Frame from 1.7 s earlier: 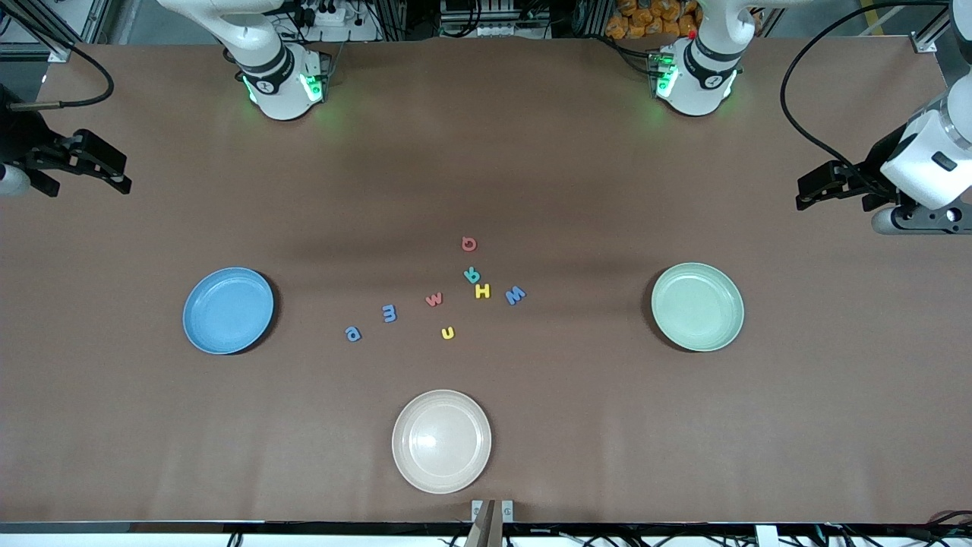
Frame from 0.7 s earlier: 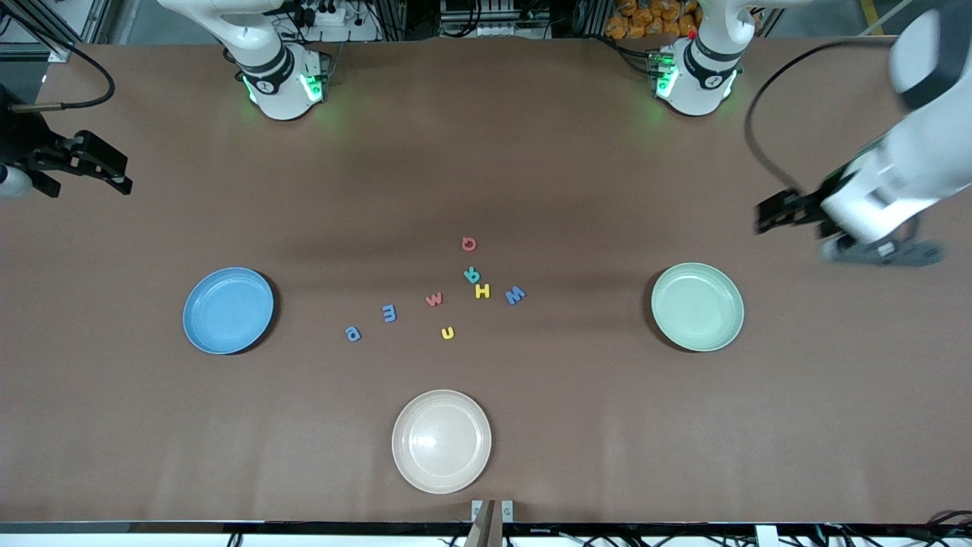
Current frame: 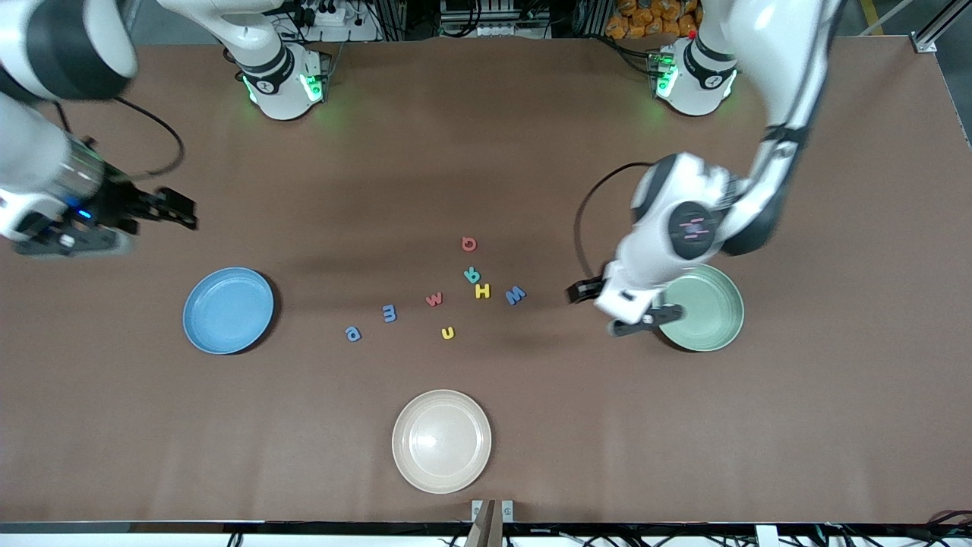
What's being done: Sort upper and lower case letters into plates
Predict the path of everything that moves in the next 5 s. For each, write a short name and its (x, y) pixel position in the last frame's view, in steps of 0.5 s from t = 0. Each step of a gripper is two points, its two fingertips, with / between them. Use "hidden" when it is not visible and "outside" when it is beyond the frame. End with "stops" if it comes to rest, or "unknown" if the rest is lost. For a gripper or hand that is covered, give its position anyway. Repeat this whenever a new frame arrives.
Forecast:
blue uppercase letter M: (515, 295) hidden hidden hidden hidden hidden hidden (647, 304) hidden hidden (680, 301)
robot's left gripper: (575, 300)/(617, 288) (517, 321)/(544, 291) (506, 321)/(530, 292) (498, 311)/(522, 284) (503, 306)/(515, 292) (540, 310)/(553, 298) (591, 311)/(608, 302) (653, 307)/(671, 302) (648, 304)/(680, 298) (604, 309)/(643, 297) (535, 308)/(568, 287)
robot's right gripper: (141, 230)/(195, 225) (195, 262)/(245, 254) (235, 286)/(281, 276) (273, 305)/(316, 290) (295, 324)/(336, 307) (318, 341)/(355, 324) (334, 340)/(369, 321) (335, 341)/(370, 322) (342, 344)/(360, 334) (321, 347)/(332, 342) (225, 338)/(237, 331)

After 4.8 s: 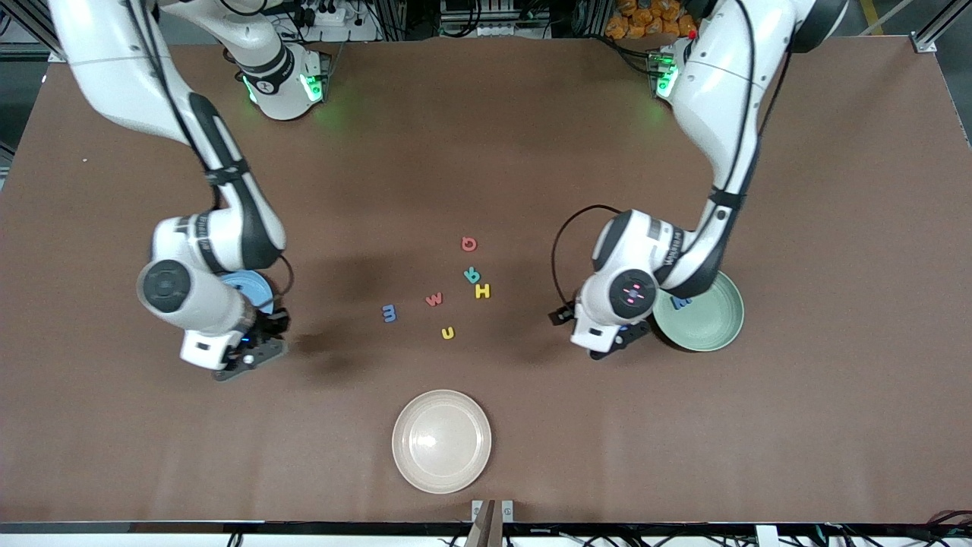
yellow uppercase letter H: (481, 290) hidden hidden hidden hidden hidden hidden hidden (504, 305) stops
robot's left gripper: (558, 313)/(593, 294) (501, 299)/(530, 272) (466, 298)/(487, 267) (458, 297)/(475, 266) (458, 293)/(471, 272) (461, 292)/(470, 278) (464, 291)/(470, 281) (493, 296)/(500, 286) (536, 292)/(546, 283) (615, 298)/(628, 295) (721, 310)/(734, 310)
robot's right gripper: (265, 342)/(277, 336) (216, 333)/(231, 325) (205, 338)/(244, 316) (207, 339)/(245, 317) (210, 340)/(248, 317) (232, 338)/(271, 318) (249, 335)/(288, 317) (253, 334)/(293, 319) (284, 327)/(326, 320) (331, 315)/(372, 315) (409, 289)/(449, 297)

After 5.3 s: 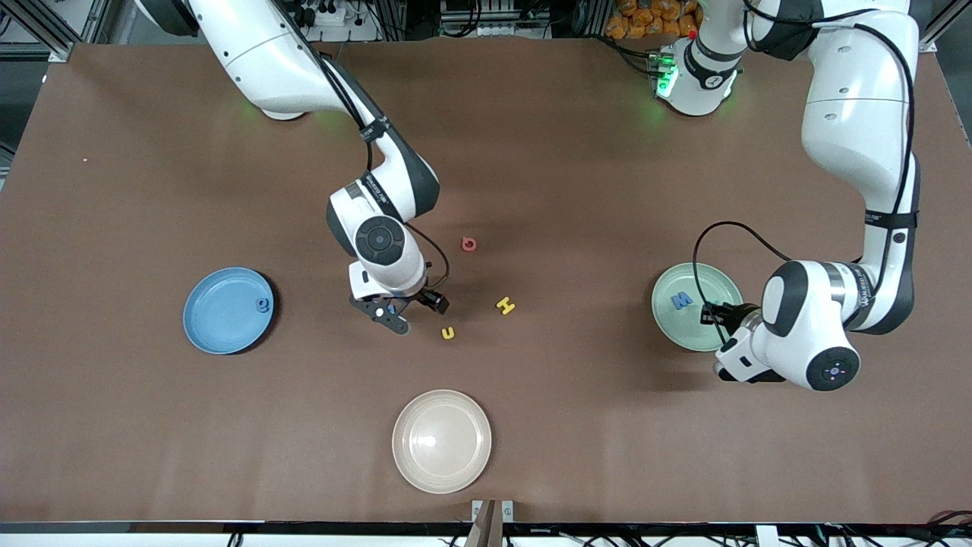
robot's left gripper: (706, 307)/(722, 307) (688, 308)/(728, 309) (602, 315)/(639, 303) (534, 333)/(559, 309) (494, 325)/(519, 301) (490, 315)/(516, 294) (486, 309)/(511, 291) (490, 305)/(507, 292) (490, 305)/(505, 294) (494, 309)/(508, 297) (499, 313)/(513, 301)
robot's right gripper: (401, 285)/(435, 305) (403, 281)/(425, 314) (423, 280)/(444, 310) (425, 278)/(447, 308) (424, 284)/(442, 309) (433, 295)/(439, 304) (401, 303)/(408, 312) (288, 306)/(298, 314) (228, 311)/(238, 317) (207, 309)/(217, 315) (196, 302)/(225, 316)

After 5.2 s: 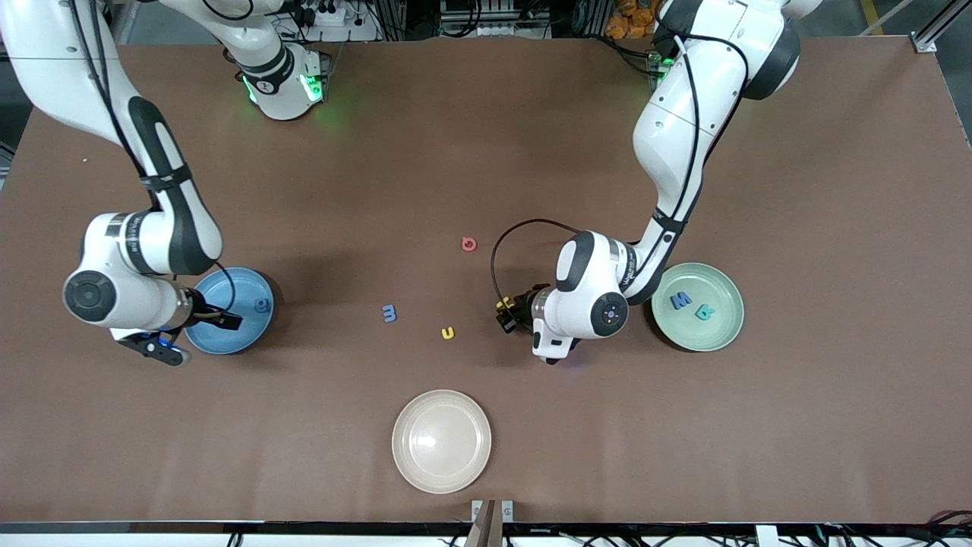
yellow uppercase letter H: (504, 305) (504, 305) (504, 305) (505, 304) (506, 303) (509, 302) (518, 300) (550, 294) (595, 289) (636, 285) (675, 282)
robot's left gripper: (499, 313)/(513, 301) (496, 311)/(510, 299) (495, 310)/(509, 299) (495, 308)/(505, 300) (496, 306)/(507, 298) (498, 303)/(509, 295) (505, 302)/(516, 293) (540, 299)/(551, 291) (587, 292)/(600, 286) (648, 280)/(662, 277) (691, 280)/(705, 278)
robot's right gripper: (198, 304)/(236, 319) (282, 312)/(322, 324) (337, 322)/(377, 320) (361, 318)/(400, 310) (369, 316)/(407, 307) (371, 315)/(408, 305) (384, 315)/(398, 311) (372, 320)/(383, 317) (261, 327)/(274, 327) (183, 327)/(205, 325) (210, 326)/(255, 328)

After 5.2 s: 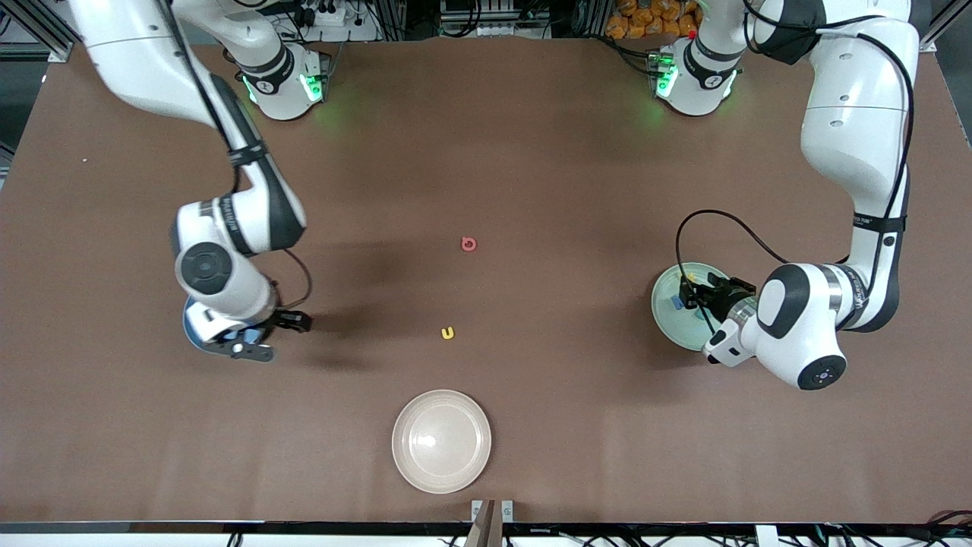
yellow lowercase letter u: (447, 333) (447, 333) (447, 333) (447, 333) (447, 333) (447, 333) (447, 333) (447, 333) hidden (252, 342) (221, 331)
robot's left gripper: (683, 281)/(707, 277) (669, 286)/(708, 280) (623, 297)/(662, 287) (581, 301)/(618, 285) (555, 303)/(591, 284) (549, 303)/(584, 284) (547, 304)/(582, 285) (544, 304)/(579, 285) (527, 296)/(564, 278) (485, 274)/(523, 256) (447, 261)/(483, 241)
robot's right gripper: (256, 320)/(298, 328) (331, 320)/(366, 341) (364, 325)/(405, 329) (392, 337)/(433, 329) (429, 334)/(468, 324) (430, 332)/(468, 322) (439, 332)/(458, 327) (439, 331)/(450, 328) (356, 344)/(368, 344) (268, 343)/(281, 343) (210, 325)/(222, 325)

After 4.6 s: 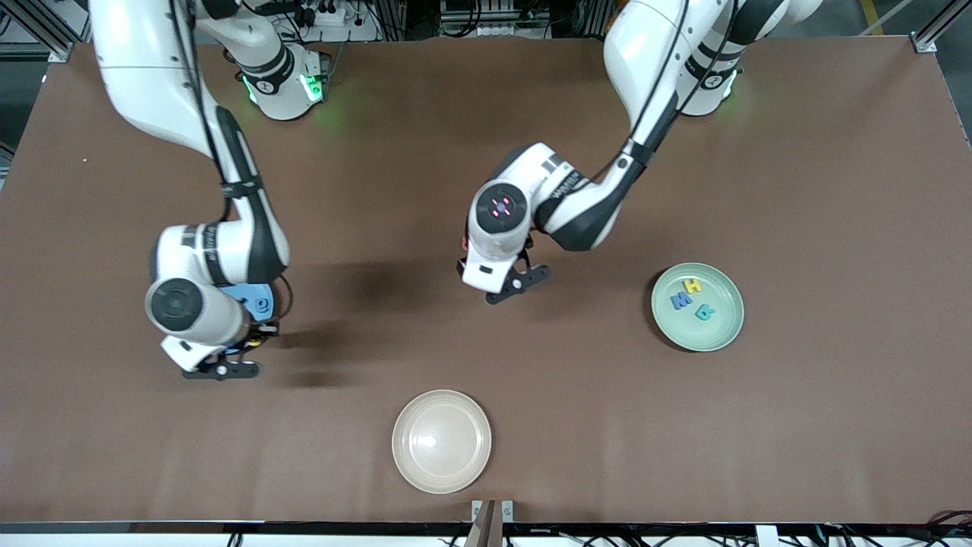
yellow lowercase letter u: (252, 342) (213, 328) (219, 337) stops
robot's left gripper: (474, 272)/(511, 253) (444, 260)/(479, 240) (445, 255)/(477, 235) (453, 254)/(484, 235) (456, 252)/(481, 237) (457, 250)/(478, 238) (459, 248)/(474, 238) (460, 247)/(472, 240) (464, 253)/(475, 245) (498, 272)/(511, 265) (586, 292)/(601, 288)
robot's right gripper: (249, 336)/(262, 336) (204, 324)/(222, 324) (174, 329)/(218, 331) (150, 324)/(196, 324) (129, 283)/(175, 281) (97, 262)/(148, 258) (48, 249)/(109, 242) (36, 220)/(100, 211) (55, 192)/(119, 188) (54, 196)/(118, 192) (44, 202)/(110, 199)

